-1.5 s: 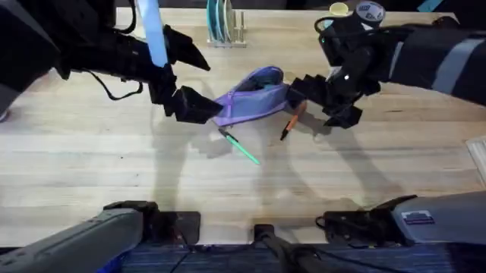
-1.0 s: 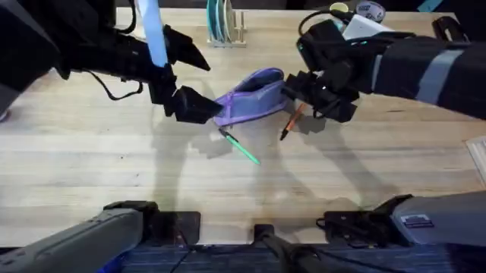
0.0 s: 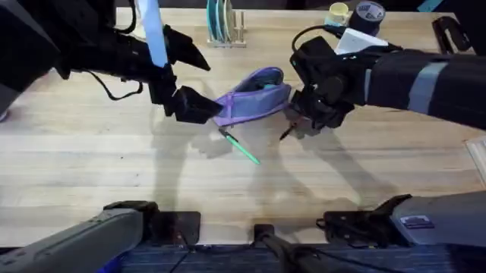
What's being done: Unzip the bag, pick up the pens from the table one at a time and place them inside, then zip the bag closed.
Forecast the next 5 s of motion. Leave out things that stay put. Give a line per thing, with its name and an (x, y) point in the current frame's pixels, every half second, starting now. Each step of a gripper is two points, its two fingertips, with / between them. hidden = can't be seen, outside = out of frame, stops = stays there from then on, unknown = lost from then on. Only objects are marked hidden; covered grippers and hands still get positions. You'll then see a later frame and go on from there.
orange pen: (296, 122) (299, 110) (302, 98) (305, 86) (296, 75) (291, 69) hidden hidden hidden hidden hidden
robot's right gripper: (303, 111)/(318, 118) (309, 114)/(312, 115) (311, 114)/(311, 114) (316, 61)/(316, 61) (306, 42)/(306, 42) (275, 48)/(275, 48) (271, 72)/(271, 72) (264, 83)/(264, 83) (246, 96)/(246, 96) (249, 112)/(238, 85) (250, 114)/(238, 78)

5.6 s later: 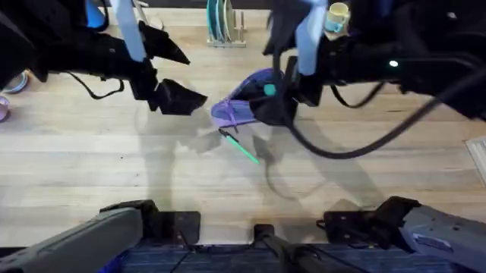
robot's left gripper: (189, 62)/(206, 94) (188, 57)/(200, 96) (187, 58)/(198, 98) stops
robot's right gripper: (249, 101)/(264, 57) (261, 140)/(284, 110) (255, 157)/(275, 125) (239, 158)/(261, 127) (232, 155)/(256, 128) (232, 154)/(257, 130) (232, 155)/(257, 133) (238, 149)/(248, 139) (251, 146)/(251, 146) (278, 142)/(279, 142) (291, 89)/(291, 89)

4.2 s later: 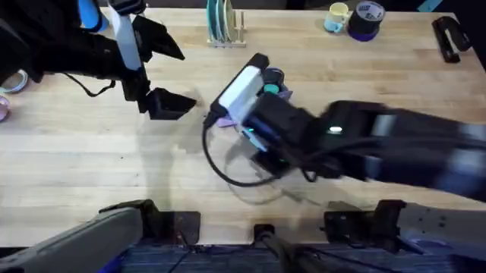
green pen: hidden hidden hidden (277, 76) (270, 83) hidden hidden hidden hidden hidden hidden
robot's left gripper: (185, 59)/(197, 98) (185, 59)/(197, 98) (185, 59)/(197, 98) (185, 59)/(197, 98) (185, 59)/(197, 98) (185, 59)/(197, 98) (185, 59)/(197, 98) (185, 59)/(197, 98) (185, 59)/(197, 98) (185, 59)/(197, 98) (188, 76)/(199, 113)
robot's right gripper: (264, 150)/(264, 150) (283, 124)/(283, 124) (293, 74)/(293, 74) (285, 76)/(285, 76) (275, 85)/(275, 85) (259, 94)/(259, 94) (255, 117)/(242, 82) (251, 106)/(247, 66) (244, 68)/(273, 24) (252, 99)/(283, 76) (256, 107)/(286, 87)

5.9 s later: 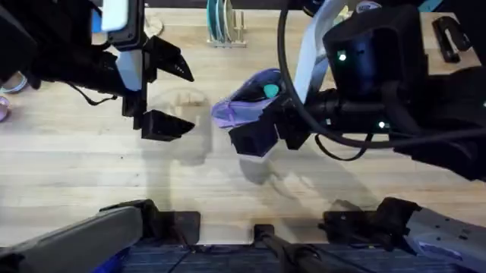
robot's right gripper: (232, 129)/(262, 108) (224, 123)/(256, 107) (218, 120)/(252, 116) (211, 115)/(248, 112) (205, 108)/(241, 107) (219, 103)/(236, 103) (226, 101)/(226, 101) (225, 92)/(225, 92) (227, 92)/(227, 92) (231, 95)/(231, 95) (231, 95)/(231, 95)

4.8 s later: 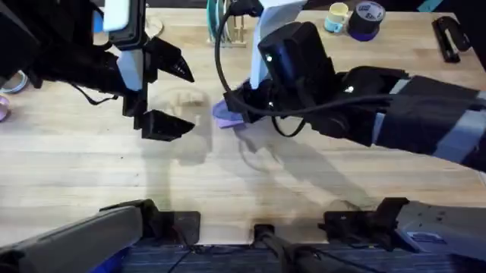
robot's left gripper: (194, 82)/(196, 122) (196, 86)/(196, 126) (206, 87)/(207, 119) (221, 85)/(222, 114) (230, 86)/(229, 115) (230, 88)/(229, 113) (230, 100)/(230, 100) stops
robot's right gripper: (231, 95)/(231, 95) (231, 95)/(231, 95) (231, 95)/(231, 95) (231, 95)/(231, 95) (231, 95)/(231, 95) (231, 95)/(231, 95) (234, 92)/(234, 92) (252, 83)/(252, 83) (292, 68)/(292, 68) (284, 60)/(287, 61) (235, 89)/(271, 82)

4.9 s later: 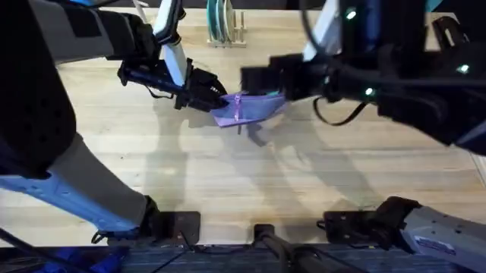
robot's right gripper: (243, 79)/(278, 74) (235, 102)/(273, 91) (238, 98)/(280, 88) (234, 95)/(276, 85) (224, 104)/(263, 97) (220, 110)/(257, 103) (221, 104)/(254, 103) (232, 102)/(250, 103) (240, 99)/(240, 99) (264, 81)/(264, 81) (302, 73)/(302, 73)

